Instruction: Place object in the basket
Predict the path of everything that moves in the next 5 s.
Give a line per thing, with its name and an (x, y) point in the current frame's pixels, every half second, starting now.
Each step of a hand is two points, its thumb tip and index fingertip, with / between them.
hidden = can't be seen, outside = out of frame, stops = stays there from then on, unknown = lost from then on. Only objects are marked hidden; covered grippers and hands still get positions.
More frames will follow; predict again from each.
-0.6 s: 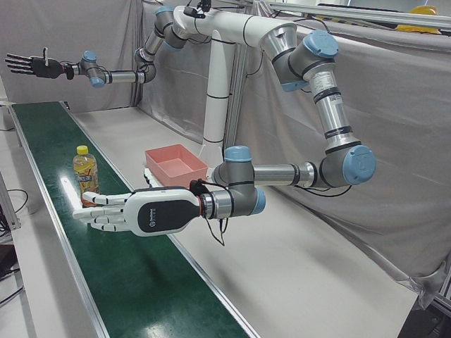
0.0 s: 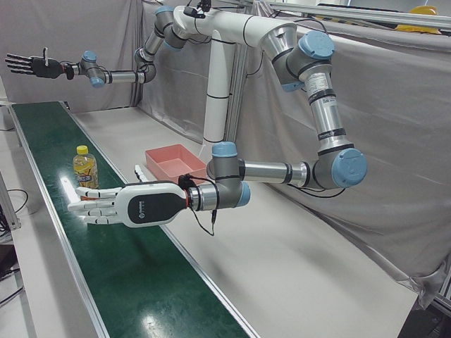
tea bottle with yellow cap: (87, 178) (87, 178) (87, 178) (87, 178) (87, 178) (86, 177) (85, 176) (92, 174) (101, 166) (108, 150) (123, 140)
right robot hand: (137, 166)/(76, 190) (130, 164)/(72, 188) (122, 162)/(67, 184) (114, 159)/(58, 179) (106, 156)/(50, 174) (103, 154)/(49, 170) (100, 151)/(49, 166) (94, 150)/(55, 161) (91, 143)/(64, 150) (97, 128)/(72, 133) (113, 119)/(90, 123)

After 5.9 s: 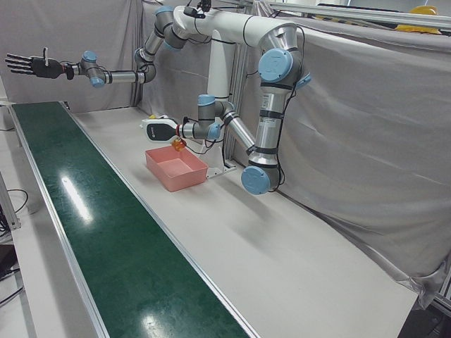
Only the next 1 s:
tea bottle with yellow cap: (167, 132) (172, 139) (175, 144)
right robot hand: (159, 117)/(142, 121) (164, 123)/(147, 129) (167, 127)/(151, 134)

